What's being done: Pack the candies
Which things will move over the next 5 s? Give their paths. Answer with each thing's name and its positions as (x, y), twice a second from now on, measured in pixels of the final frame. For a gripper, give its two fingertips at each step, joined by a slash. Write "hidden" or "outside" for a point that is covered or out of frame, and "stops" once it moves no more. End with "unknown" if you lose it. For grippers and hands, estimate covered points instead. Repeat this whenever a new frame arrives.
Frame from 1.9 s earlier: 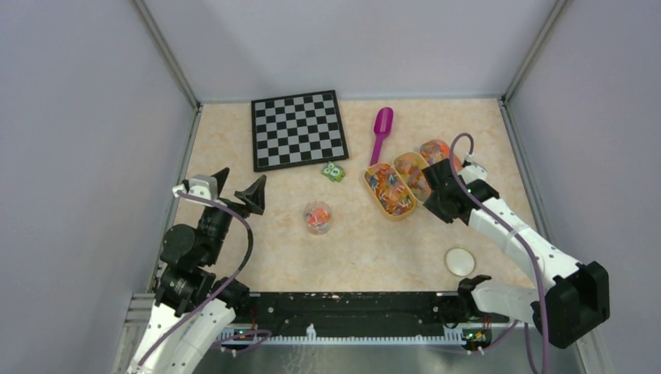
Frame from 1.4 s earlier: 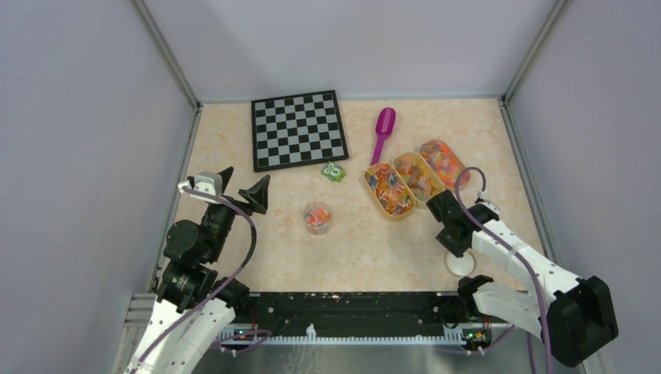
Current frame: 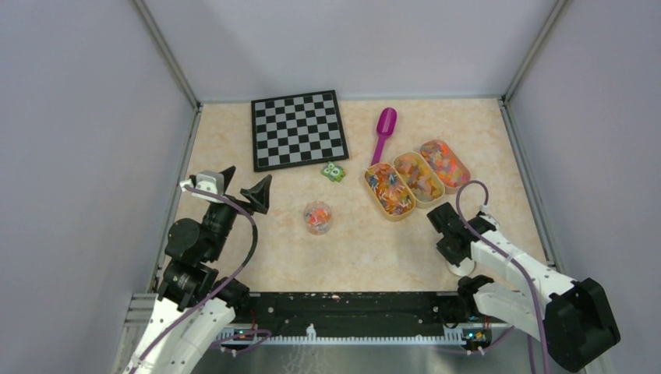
round gold jar lid: (461, 261) (458, 264) (428, 231) (384, 212) (362, 202) (343, 195) (323, 198) (318, 205) (317, 208) stops
robot's left gripper: (236, 167)/(269, 174) (237, 167)/(270, 174) (247, 167)/(279, 175) (293, 178)/(316, 190) (322, 185)/(330, 216) (289, 172)/(311, 172) (275, 201)/(291, 189) (292, 206)/(303, 197) (297, 207)/(306, 199) stops
robot's right gripper: (447, 253)/(449, 255) (448, 254)/(449, 255) (425, 219)/(425, 220) (382, 211)/(382, 211) (367, 204)/(367, 203) (348, 189)/(348, 189) (323, 193)/(323, 193) (320, 199)/(320, 199) (324, 201)/(324, 201) (332, 205)/(332, 205) (334, 207)/(334, 207)

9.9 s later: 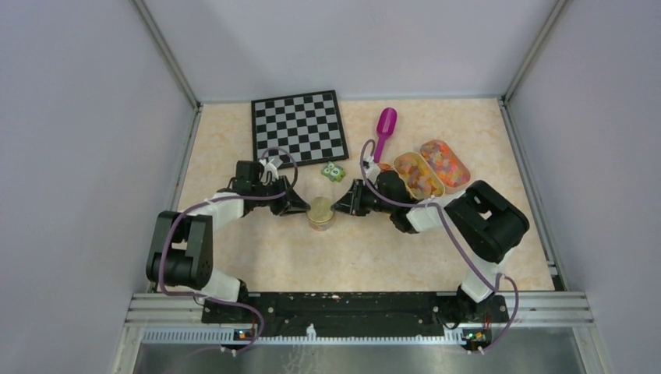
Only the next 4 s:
robot's left gripper: (306, 209)/(309, 207) (300, 200)/(310, 195) (306, 220)/(315, 214) (311, 219)/(316, 215) (311, 216)/(316, 212) (301, 196)/(312, 191) (287, 139)/(307, 140) (285, 134)/(305, 145) (287, 160)/(308, 173)
robot's right gripper: (332, 208)/(334, 208) (329, 200)/(334, 200) (330, 201)/(334, 201) (335, 205)/(337, 205) (337, 206)/(339, 206) (332, 201)/(348, 202) (363, 166)/(386, 162) (403, 161)/(430, 156) (407, 175)/(434, 171)

